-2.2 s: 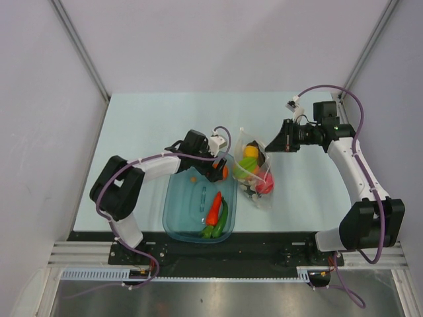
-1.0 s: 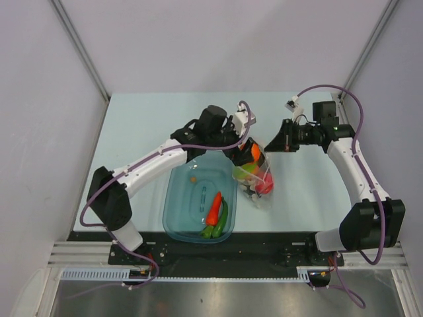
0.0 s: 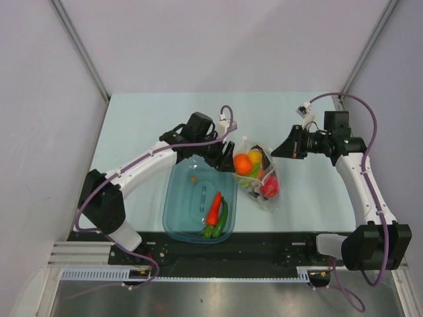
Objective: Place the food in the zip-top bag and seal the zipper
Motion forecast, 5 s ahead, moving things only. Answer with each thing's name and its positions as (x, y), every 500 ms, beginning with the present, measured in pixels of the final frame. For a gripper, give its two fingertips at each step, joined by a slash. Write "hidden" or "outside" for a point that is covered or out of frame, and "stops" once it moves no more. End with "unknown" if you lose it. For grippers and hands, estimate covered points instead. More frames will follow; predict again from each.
orange fruit: (243, 164) (267, 157) (273, 166) (268, 172) (259, 170) (263, 168) stops
clear zip-top bag with food: (256, 172) (260, 165) (263, 168) (263, 170) (262, 169) (263, 166) (263, 166) (263, 165) (262, 166) stops
robot's left gripper: (227, 164)/(235, 170) (257, 148)/(257, 148) (251, 146)/(251, 146) (264, 154)/(264, 154) (270, 153)/(270, 153) (253, 154)/(258, 160) (256, 161)/(261, 170) (258, 166)/(259, 167) (251, 147)/(258, 157) (256, 140)/(261, 145) (261, 157)/(265, 160)
robot's right gripper: (272, 154)/(272, 154) (278, 154)/(278, 154) (283, 163)/(283, 163) (278, 163)/(278, 163) (267, 168)/(267, 168) (273, 165)/(273, 165) (272, 166)/(272, 166) (272, 168)/(272, 168) (272, 168)/(272, 168) (273, 169)/(273, 169) (269, 165)/(269, 165)

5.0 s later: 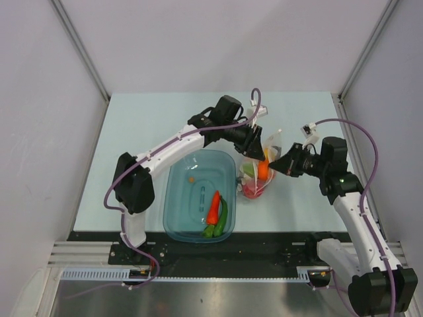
orange fruit: (264, 170) (264, 170) (264, 172) (259, 178) (255, 189) (252, 194) stops
clear zip-top bag with food: (259, 166) (259, 167) (258, 168) (260, 174) (259, 179) (258, 184) stops
robot's left gripper: (261, 156)/(265, 160) (262, 154)/(269, 158) (265, 154)/(269, 156) (267, 159)/(267, 159) (260, 171)/(260, 171) (258, 178)/(258, 178) (258, 178)/(258, 178) (262, 171)/(260, 178) (274, 150)/(270, 167) (282, 161)/(279, 173) (283, 169)/(282, 174)
robot's right gripper: (269, 165)/(269, 165) (265, 164)/(265, 164) (262, 164)/(262, 164) (270, 155)/(284, 150) (287, 182)/(299, 169) (284, 178)/(291, 165) (275, 178)/(277, 171) (279, 173)/(279, 173) stops

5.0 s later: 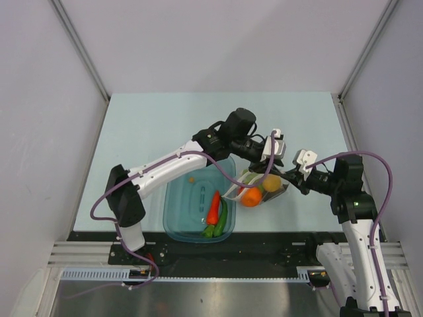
orange fruit: (251, 195) (254, 195) (255, 195) (255, 195) (257, 193) (257, 187) (257, 181) (260, 171) (263, 138) (268, 103) (264, 116)
clear zip-top bag with food: (258, 187) (262, 186) (262, 185) (264, 185) (266, 185) (269, 183) (272, 180) (274, 170) (276, 138) (277, 108) (274, 114)
robot's left gripper: (283, 168)/(282, 174) (282, 171)/(281, 172) (275, 169)/(274, 169) (278, 170)/(278, 171) (275, 170)/(275, 171) (255, 167)/(255, 168) (234, 164)/(234, 165) (233, 154)/(233, 155) (237, 108)/(238, 108) (202, 74)/(202, 74) (207, 119)/(207, 119)
robot's right gripper: (281, 174)/(281, 174) (284, 173)/(284, 173) (282, 176)/(287, 167) (283, 168)/(283, 168) (288, 165)/(288, 165) (298, 165)/(298, 165) (306, 163)/(306, 163) (310, 158)/(310, 158) (310, 118)/(310, 118) (282, 94)/(282, 94) (274, 124)/(274, 124)

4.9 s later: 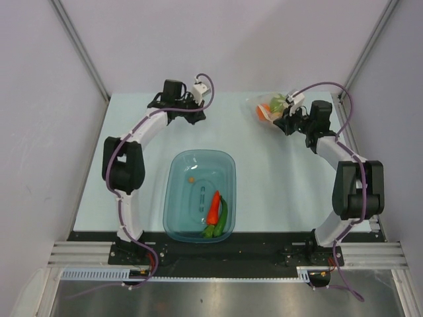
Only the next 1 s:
orange fruit: (264, 112) (267, 132) (268, 134)
clear zip-top bag with food: (272, 110) (278, 128) (281, 131)
robot's left gripper: (205, 117)/(205, 117) (209, 119)/(210, 119) (196, 107)/(208, 119)
robot's right gripper: (274, 121)/(274, 121) (288, 151)/(288, 151) (295, 151)/(312, 142)

